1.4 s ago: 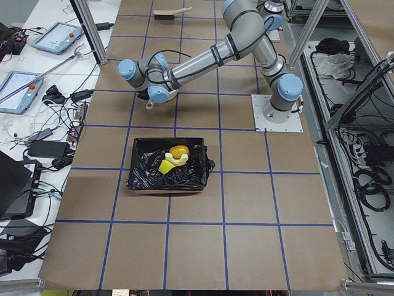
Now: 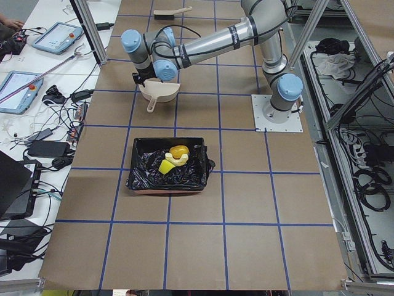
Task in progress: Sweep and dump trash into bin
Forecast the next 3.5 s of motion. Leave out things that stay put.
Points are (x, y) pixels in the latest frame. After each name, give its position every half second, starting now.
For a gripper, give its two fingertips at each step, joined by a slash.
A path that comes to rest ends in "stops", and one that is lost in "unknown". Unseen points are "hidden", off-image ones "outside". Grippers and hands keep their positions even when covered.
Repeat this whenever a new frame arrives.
robot's left gripper: (146, 85)/(162, 81) (147, 71)/(162, 61) (155, 58)/(162, 44) (166, 44)/(170, 31) (172, 41)/(175, 28) (173, 45)/(176, 33) stops

